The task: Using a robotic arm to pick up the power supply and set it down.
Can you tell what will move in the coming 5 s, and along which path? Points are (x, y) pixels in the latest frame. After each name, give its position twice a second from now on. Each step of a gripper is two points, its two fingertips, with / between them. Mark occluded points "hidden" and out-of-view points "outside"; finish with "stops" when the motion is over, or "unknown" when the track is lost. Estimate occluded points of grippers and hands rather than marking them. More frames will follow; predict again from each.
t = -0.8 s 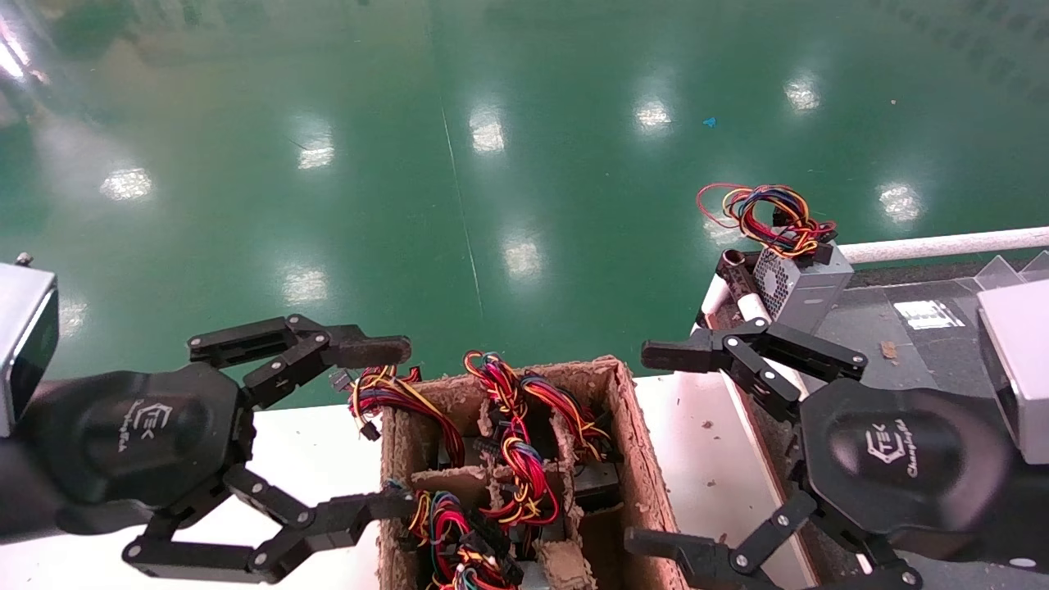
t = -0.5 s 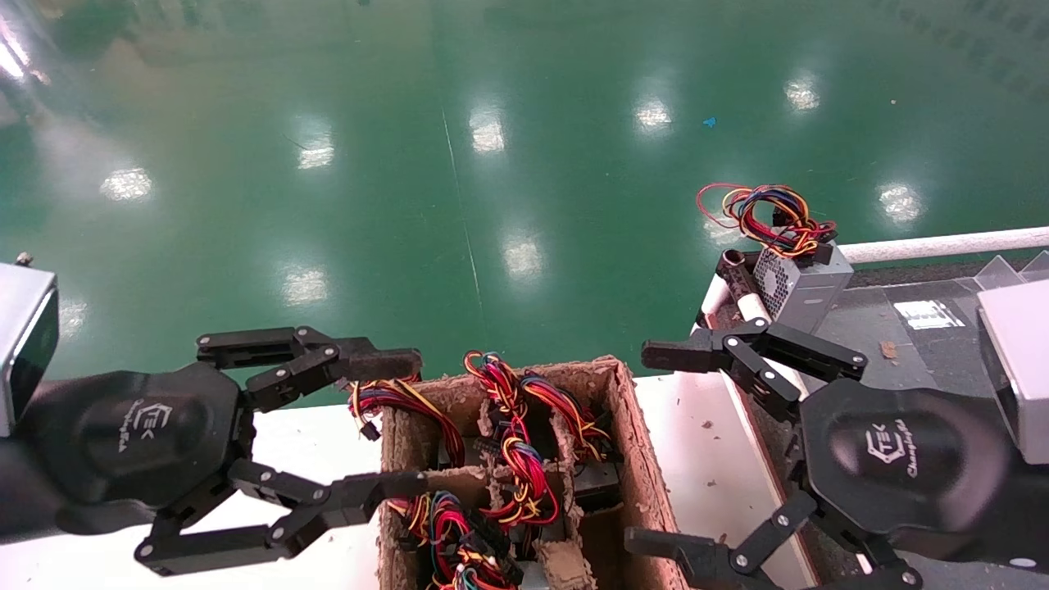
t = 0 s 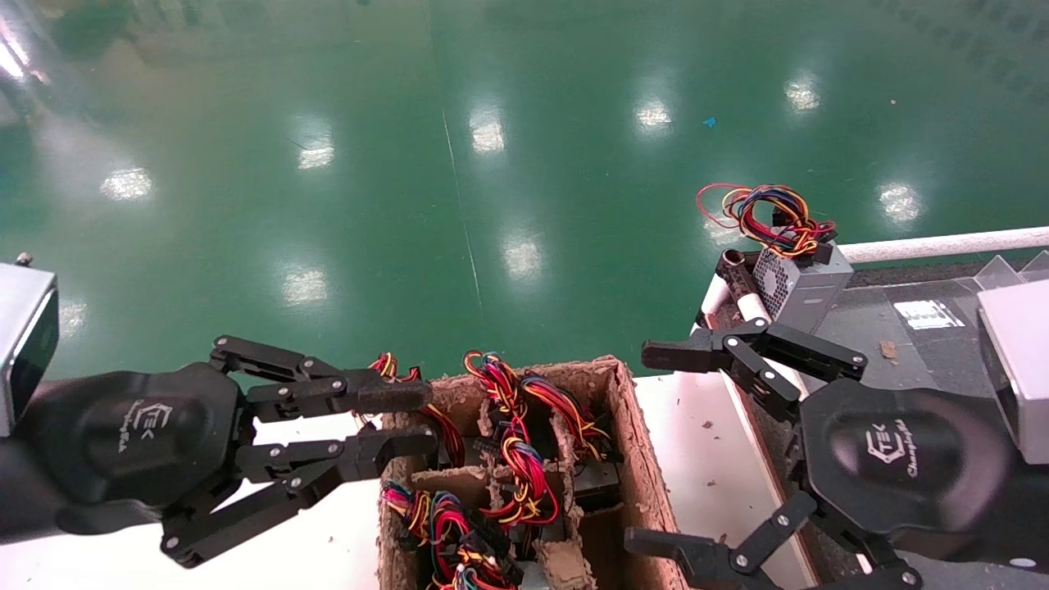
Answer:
grey power supply with coloured cables: (587, 456) (587, 456) (587, 456) (587, 456) (587, 456) (587, 456) (587, 456) (587, 456) (588, 449) (601, 380) (665, 157)
robot's left gripper: (428, 455)/(428, 385) (433, 427)/(433, 409) (433, 424)/(433, 412) (431, 444)/(431, 394) (416, 487)/(417, 361) (400, 515)/(404, 344) stops
robot's right gripper: (632, 537)/(641, 389) (632, 537)/(641, 389) (631, 527)/(642, 387) (603, 481)/(622, 380) (571, 440)/(593, 362) (550, 428)/(573, 358) (543, 427)/(560, 373) (544, 420)/(552, 395) (554, 384)/(557, 377) (591, 272)/(593, 266) (687, 29)/(692, 21)

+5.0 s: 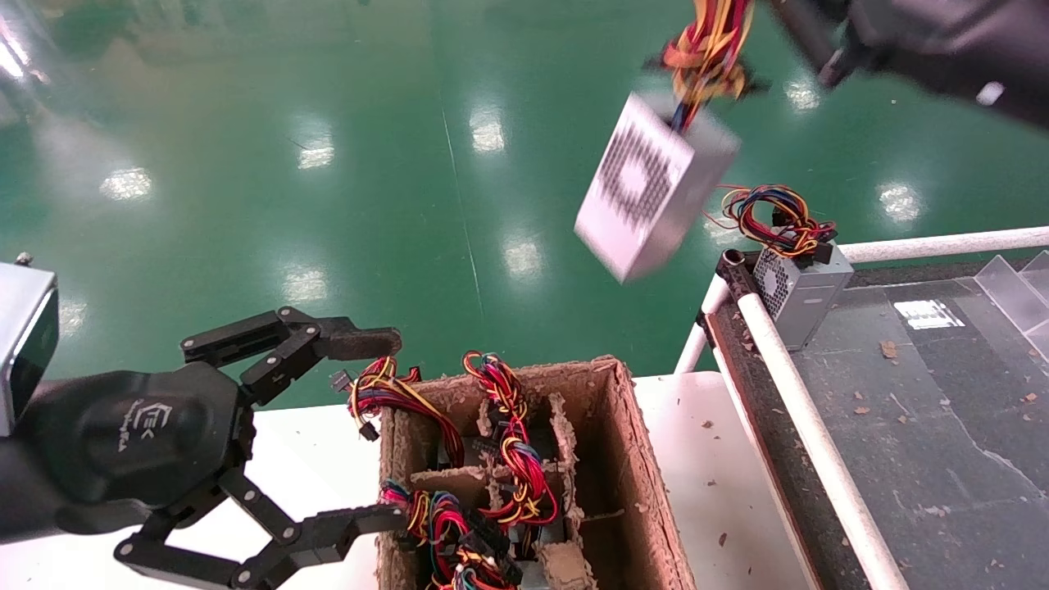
grey power supply with coloured cables: (665, 157) (821, 143) (954, 156) (949, 232) (905, 247) (876, 249) (861, 254) (854, 261) stops
robot's right gripper: (687, 29)/(692, 21) outside outside (1040, 77)/(1047, 71) (964, 121)/(970, 116) (894, 131)/(899, 127) (856, 148)/(860, 144) (847, 159)/(851, 154) (845, 165)/(859, 153) (841, 156)/(880, 123) (813, 169)/(872, 117)

